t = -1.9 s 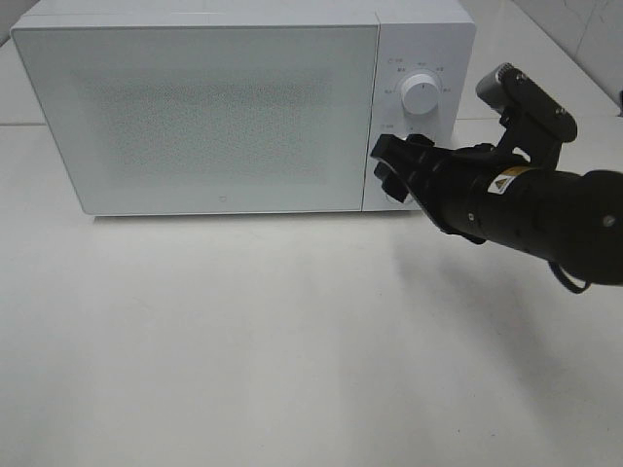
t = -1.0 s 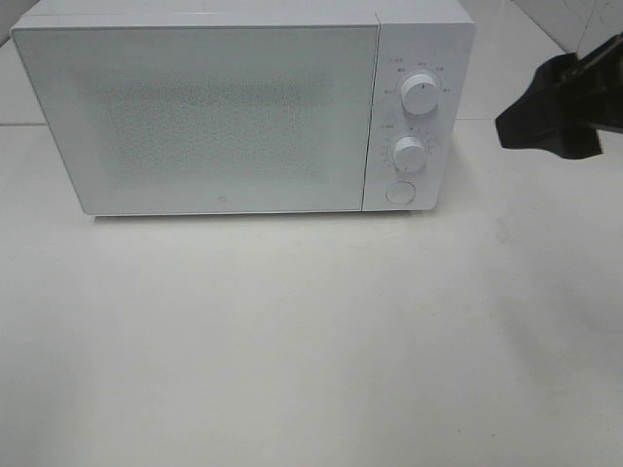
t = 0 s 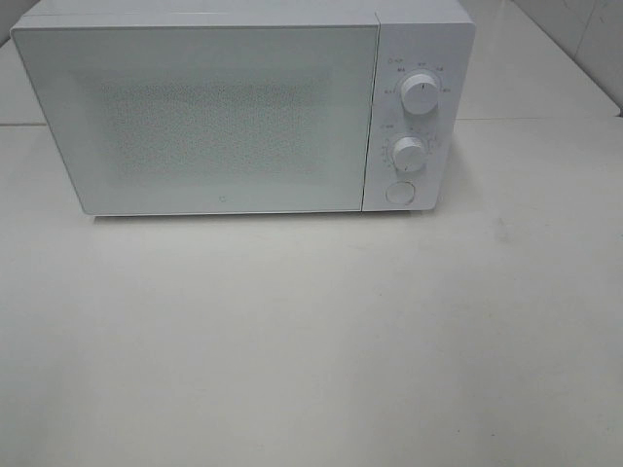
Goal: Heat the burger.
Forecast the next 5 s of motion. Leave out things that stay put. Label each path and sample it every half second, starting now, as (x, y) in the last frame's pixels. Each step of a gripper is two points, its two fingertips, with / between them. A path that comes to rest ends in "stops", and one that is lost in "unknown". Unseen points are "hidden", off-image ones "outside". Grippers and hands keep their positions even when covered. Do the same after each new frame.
black robot gripper: outside outside outside outside outside outside outside outside outside (568, 197)/(570, 144) (557, 237)/(567, 193)

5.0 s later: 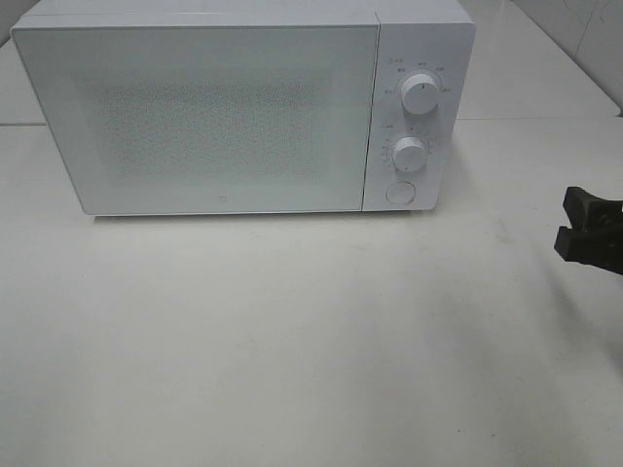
black robot gripper: (561, 235)/(570, 191) (502, 262)/(516, 218) (436, 279)/(455, 235) (452, 264)/(467, 237) (474, 247)/(484, 237) (477, 229)/(485, 225) (455, 220)/(462, 215) (433, 210)/(439, 205) (419, 205)/(424, 200) (406, 202)/(411, 198) (399, 198)/(404, 194)

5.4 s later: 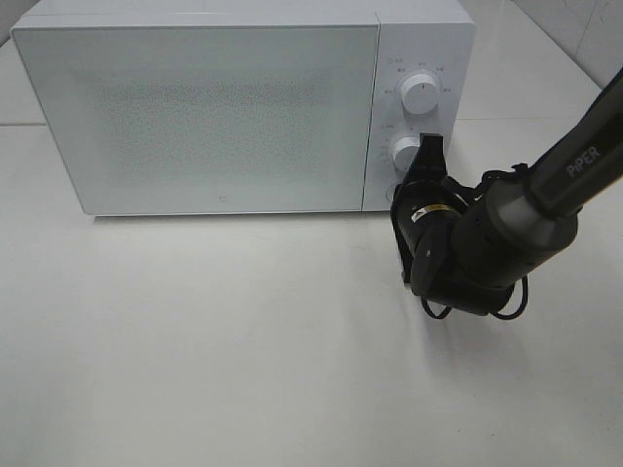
white microwave door: (204, 119) (204, 119) (204, 122) (194, 147) (147, 203) (97, 230) stops
black robot gripper: (398, 195)/(403, 191) (395, 194)/(400, 190) (395, 193)/(400, 189) (395, 191)/(400, 187) (395, 190)/(400, 186) (395, 187)/(400, 183) (395, 186)/(400, 181) (383, 202)/(388, 196) (371, 205)/(378, 198) (368, 226)/(370, 212) (387, 245)/(378, 228)

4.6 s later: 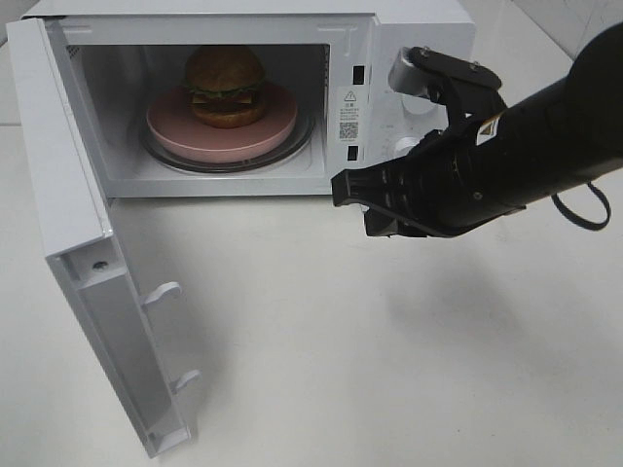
black robot gripper: (368, 232)/(369, 216) (391, 248)/(381, 232) (450, 238)/(441, 219) (452, 240)/(455, 212) (417, 252)/(437, 210) (359, 233)/(378, 189) (316, 217)/(330, 175) (284, 203)/(297, 163) (261, 193)/(272, 156) (237, 183)/(246, 148) (235, 179)/(244, 146)

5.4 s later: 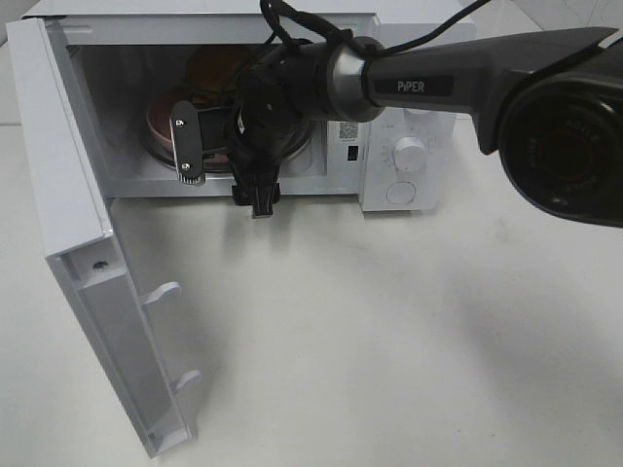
pink plate: (222, 122) (222, 122) (239, 124) (239, 136) (239, 146) (235, 145) (245, 162) (284, 178) (322, 194) (360, 209) (448, 219)
burger: (225, 86) (225, 86) (245, 86) (245, 96) (244, 104) (241, 98) (248, 116) (287, 125) (326, 135) (365, 145) (450, 151)
black robot gripper: (234, 175)/(242, 144) (236, 167)/(239, 152) (243, 161)/(245, 151) (252, 174)/(254, 164) (260, 187)/(262, 174) (269, 189)/(272, 175) (287, 206)/(290, 194) (327, 233)/(329, 220) (368, 259)/(367, 246) (408, 286)/(406, 271) (492, 311)/(487, 290)

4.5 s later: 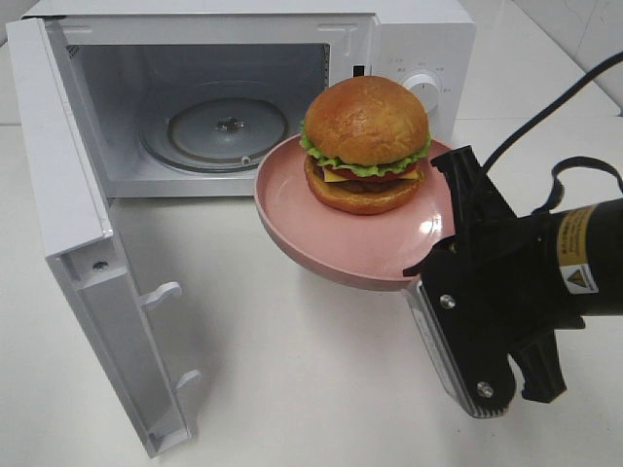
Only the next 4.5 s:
pink plate: (360, 209) (448, 219) (540, 229) (596, 231) (607, 220) (611, 219) hidden hidden hidden hidden
burger: (365, 145) (450, 151) (545, 162) (608, 171) hidden hidden hidden hidden hidden hidden
black robot gripper: (408, 286)/(406, 271) (492, 311)/(487, 290) (568, 325)/(568, 297) (615, 326)/(619, 297) outside outside outside outside outside outside

